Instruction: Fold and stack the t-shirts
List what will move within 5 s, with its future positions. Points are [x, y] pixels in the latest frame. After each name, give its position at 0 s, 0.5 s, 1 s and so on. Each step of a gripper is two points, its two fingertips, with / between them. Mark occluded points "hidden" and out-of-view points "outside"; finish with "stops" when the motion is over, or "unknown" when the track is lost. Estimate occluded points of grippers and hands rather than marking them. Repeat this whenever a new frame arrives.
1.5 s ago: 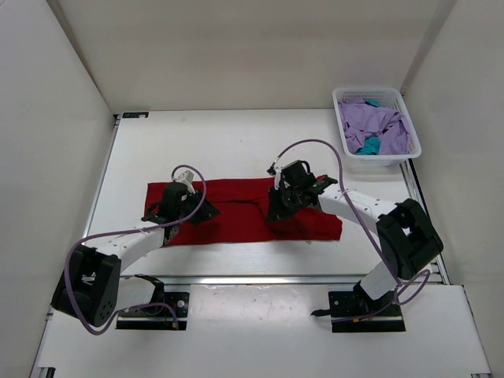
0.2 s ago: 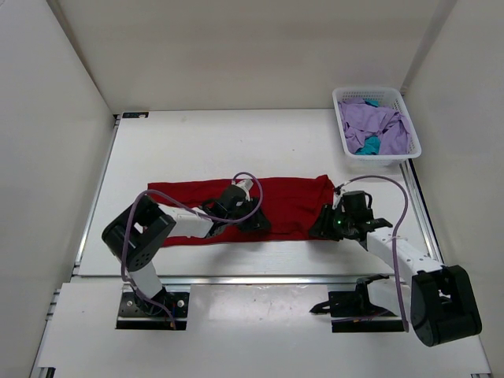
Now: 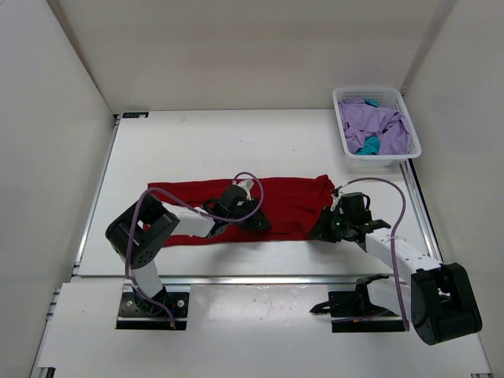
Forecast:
red t-shirt: [243, 211] [243, 211] [243, 211] [243, 211] [243, 210] [243, 211] [243, 212] [243, 212] [239, 208] [233, 201] [221, 182]
robot's left gripper: [268, 226]/[272, 225] [269, 219]/[270, 219] [258, 231]/[266, 228] [245, 224]/[252, 221] [240, 227]/[247, 224] [238, 228]/[244, 225] [253, 224]/[261, 222] [274, 218]/[280, 216] [267, 221]/[275, 219] [241, 223]/[249, 221] [216, 222]/[226, 220]
robot's right gripper: [308, 235]/[309, 235] [308, 229]/[308, 229] [321, 193]/[324, 194] [326, 178]/[329, 179] [323, 179]/[323, 179] [322, 164]/[325, 165] [305, 184]/[305, 184] [308, 228]/[308, 228] [308, 219]/[308, 219] [284, 186]/[284, 186] [262, 134]/[267, 135]

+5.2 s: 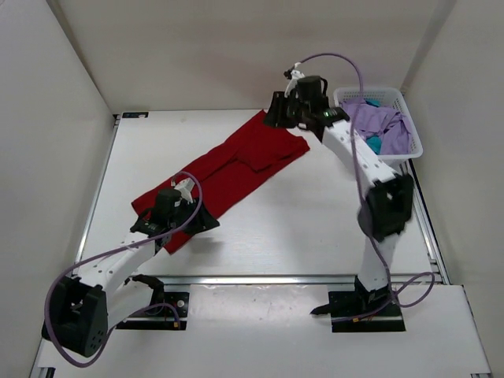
red t-shirt: [220, 179] [220, 179] [238, 185] [260, 193] [265, 195] [266, 198] [266, 195] [269, 177] [269, 174] [269, 172] [267, 175]
robot's left gripper: [209, 226]/[219, 223] [203, 222]/[212, 220] [204, 222]/[213, 219] [215, 234]/[225, 233] [213, 254]/[227, 254] [225, 263]/[225, 263] [228, 252]/[228, 252] [239, 180]/[239, 180] [237, 174]/[243, 171] [247, 186]/[254, 183] [236, 219]/[243, 217]
robot's right gripper: [263, 124]/[268, 124] [233, 217]/[240, 217] [224, 212]/[224, 212] [294, 218]/[300, 220] [297, 264]/[303, 266] [294, 273]/[294, 273] [295, 253]/[295, 253] [302, 189]/[302, 189] [304, 177]/[304, 177] [300, 183]/[302, 183] [293, 217]/[293, 217]

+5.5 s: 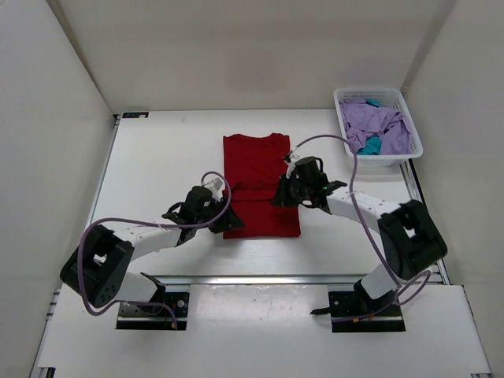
red t-shirt: [259, 187] [258, 187] [257, 187] [257, 187] [257, 187] [255, 195] [262, 186] [263, 172] [261, 164] [261, 164] [244, 160]
robot's left gripper: [236, 226]/[244, 224] [233, 232]/[241, 230] [225, 229]/[234, 227] [217, 236]/[229, 233] [223, 235]/[229, 234] [219, 246]/[219, 246] [218, 194]/[218, 194] [226, 146]/[226, 146] [213, 149]/[220, 142] [214, 177]/[228, 167] [243, 167]/[244, 166]
robot's right gripper: [272, 203]/[272, 203] [259, 200]/[259, 200] [258, 160]/[258, 160] [296, 219]/[301, 219] [290, 231]/[293, 232] [288, 243]/[288, 243] [293, 196]/[293, 196] [293, 141]/[293, 141] [290, 137]/[290, 137] [287, 191]/[292, 192] [283, 206]/[290, 207]

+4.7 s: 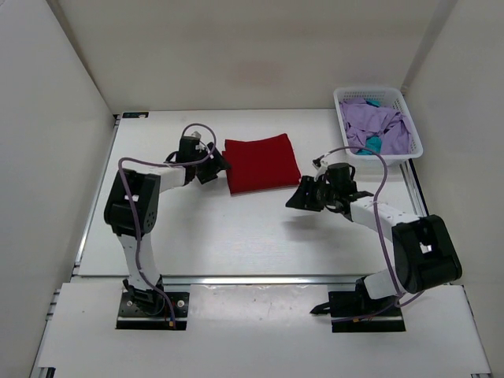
red t-shirt: [261, 164] [218, 154] [160, 141] [136, 134] stops
purple t-shirt: [376, 126] [376, 126] [376, 126] [376, 126] [376, 126] [376, 126] [375, 126] [373, 120] [345, 117] [304, 155] [290, 194]
robot's left gripper: [217, 176]/[231, 166] [242, 156]/[242, 156] [135, 155]/[135, 154] [134, 154]/[135, 143] [143, 154]/[143, 153] [245, 215]/[247, 215] [238, 227]/[242, 227] [239, 234]/[244, 234] [231, 214]/[236, 213] [205, 191]/[209, 188] [215, 205]/[221, 201]
robot's right gripper: [287, 204]/[294, 206] [282, 207]/[288, 208] [276, 211]/[282, 211] [275, 211]/[282, 212] [287, 178]/[287, 178] [375, 123]/[375, 123] [380, 119]/[385, 124] [378, 111]/[378, 111] [356, 47]/[356, 47] [293, 98]/[293, 98] [305, 165]/[314, 167]

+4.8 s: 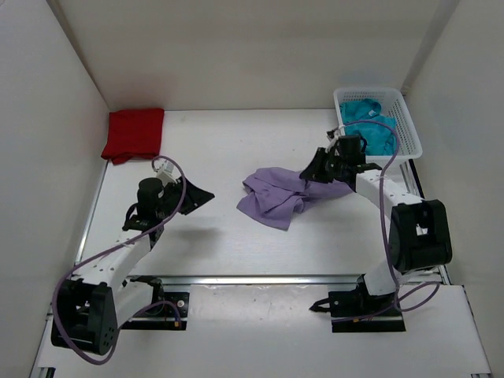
purple t-shirt: [290, 194] [290, 194] [291, 194] [295, 184] [305, 179] [308, 174] [267, 145] [228, 124] [241, 153] [248, 171] [246, 171]
robot's left gripper: [208, 198]/[214, 194] [222, 212]/[229, 208] [222, 215]/[229, 211] [223, 215]/[230, 212] [251, 214]/[265, 210] [271, 193]/[271, 193] [221, 99]/[221, 99] [202, 86]/[204, 85] [207, 167]/[225, 161] [185, 200]/[197, 190] [196, 168]/[199, 167]
robot's right gripper: [300, 175]/[301, 175] [297, 196]/[301, 197] [284, 225]/[288, 225] [298, 150]/[298, 150] [333, 133]/[333, 133] [340, 140]/[340, 140] [337, 122]/[337, 122] [325, 169]/[325, 169] [322, 204]/[322, 204] [314, 210]/[314, 210] [312, 212]/[312, 212]

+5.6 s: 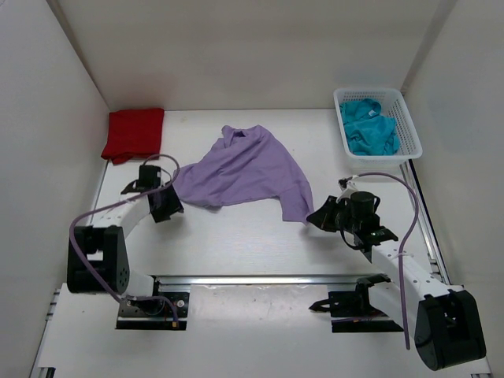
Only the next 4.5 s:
purple t-shirt: [243, 171] [244, 171] [243, 177] [243, 176] [241, 179] [238, 186] [238, 188] [237, 186] stops
robot's left gripper: [169, 217]/[183, 210] [193, 197]/[193, 197] [182, 187]/[182, 187] [183, 193]/[183, 193] [189, 175]/[189, 175] [161, 212]/[184, 211] [164, 214]/[180, 201] [195, 166]/[195, 166] [174, 177]/[174, 177] [186, 176]/[186, 176]
robot's right gripper: [307, 218]/[307, 218] [304, 220]/[304, 220] [309, 221]/[309, 221] [308, 226]/[308, 226] [311, 203]/[311, 203] [309, 214]/[309, 214] [307, 216]/[307, 216] [310, 213]/[310, 213] [313, 207]/[313, 207] [314, 199]/[314, 199]

